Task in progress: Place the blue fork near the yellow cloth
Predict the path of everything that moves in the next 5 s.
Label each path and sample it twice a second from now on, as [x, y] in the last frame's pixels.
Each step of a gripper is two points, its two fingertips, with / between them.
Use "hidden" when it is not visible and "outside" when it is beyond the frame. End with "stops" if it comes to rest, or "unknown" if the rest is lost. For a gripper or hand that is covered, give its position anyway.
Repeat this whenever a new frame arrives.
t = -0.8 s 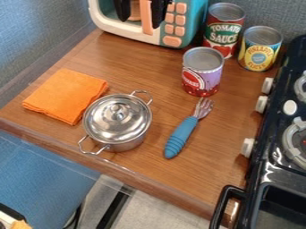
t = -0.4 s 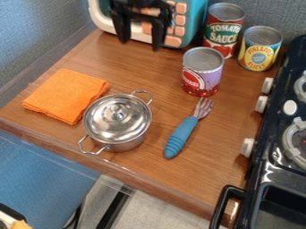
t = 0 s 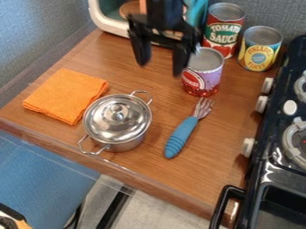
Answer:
blue-handled fork: [187, 128] [187, 128] [187, 128] [190, 129] [185, 88] [170, 48] [128, 48] [118, 56] [128, 68] [132, 73] [132, 73]
black robot gripper: [142, 65]/[176, 76] [158, 109]/[192, 124] [163, 136]/[193, 150] [168, 145]/[189, 156] [162, 105]/[181, 113] [147, 66]/[165, 70] [108, 64]/[125, 68] [98, 68]/[116, 73] [108, 77]/[127, 82] [108, 70]/[133, 76] [101, 56]/[131, 64]

